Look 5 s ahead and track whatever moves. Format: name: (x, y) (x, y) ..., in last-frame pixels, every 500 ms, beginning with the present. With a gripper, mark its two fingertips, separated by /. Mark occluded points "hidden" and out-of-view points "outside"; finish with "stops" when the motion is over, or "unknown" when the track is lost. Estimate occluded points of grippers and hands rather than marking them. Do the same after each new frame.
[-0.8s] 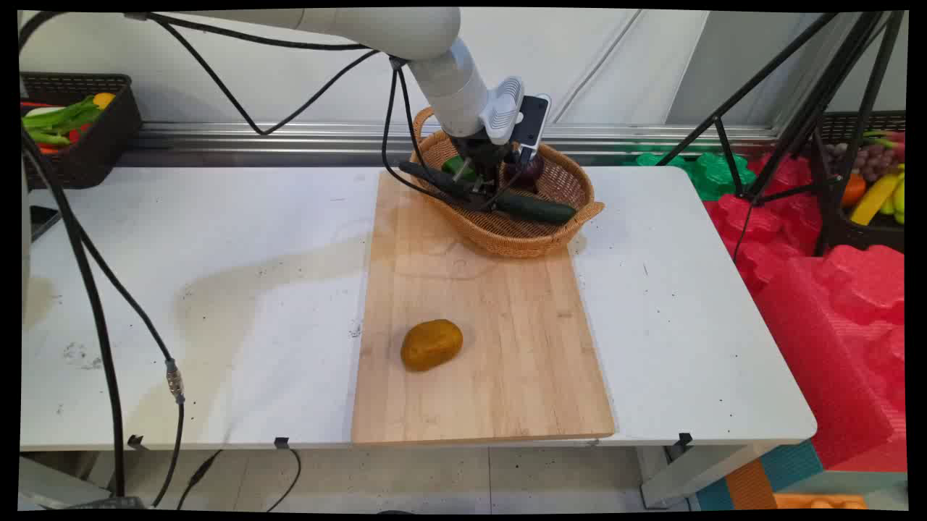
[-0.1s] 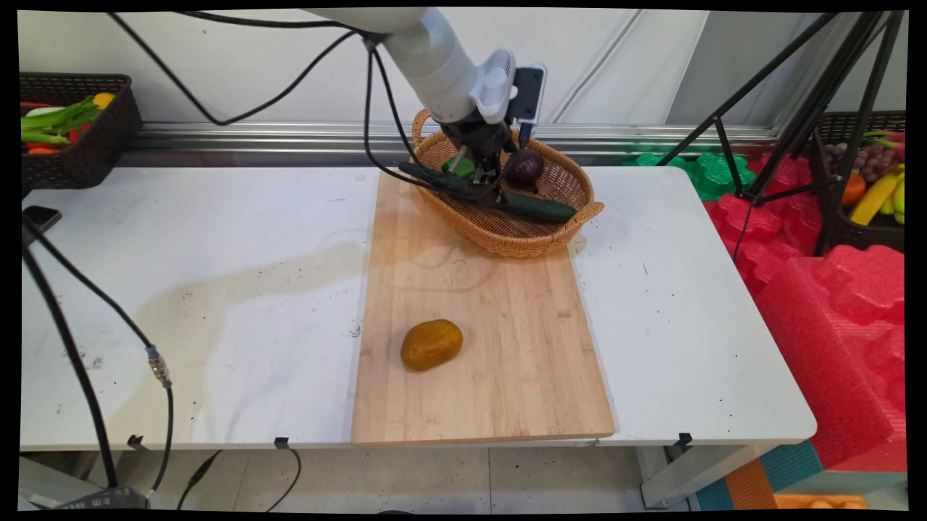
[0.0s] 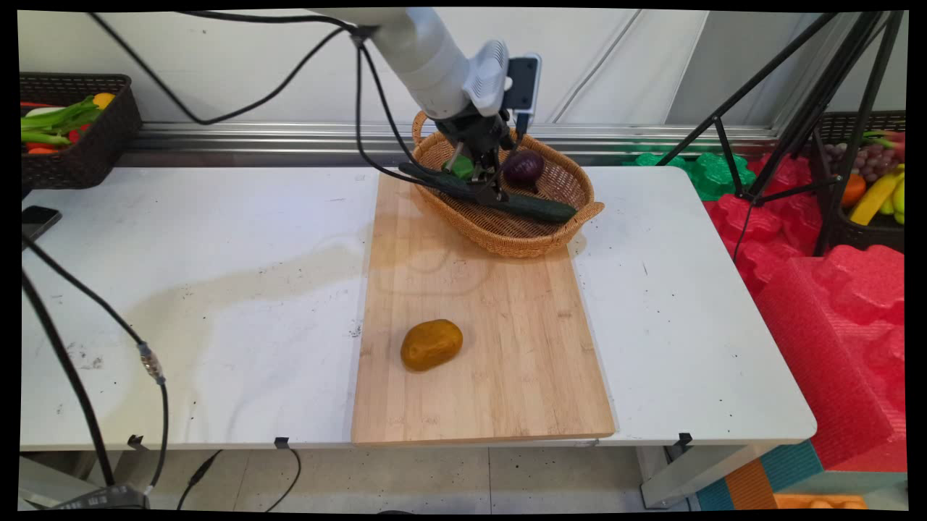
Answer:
robot gripper: (494, 201)/(494, 164) (486, 193)/(491, 142) (449, 202)/(442, 149) (406, 216)/(391, 161) (359, 238)/(346, 181) (343, 254)/(333, 193) (361, 271)/(349, 209) (398, 301)/(384, 242) (425, 338)/(412, 281) (436, 362)/(424, 309) (441, 363)/(430, 319)

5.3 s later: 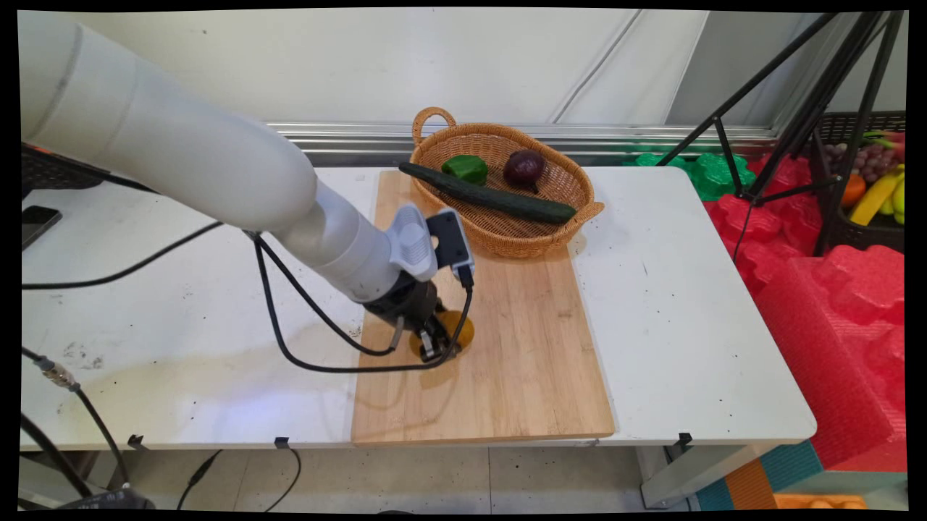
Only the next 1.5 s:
brown potato: (442, 336) (468, 274) (502, 187) (511, 169)
robot gripper: (443, 353)/(433, 317) (476, 293)/(463, 257) (511, 204)/(499, 170) (519, 187)/(505, 155)

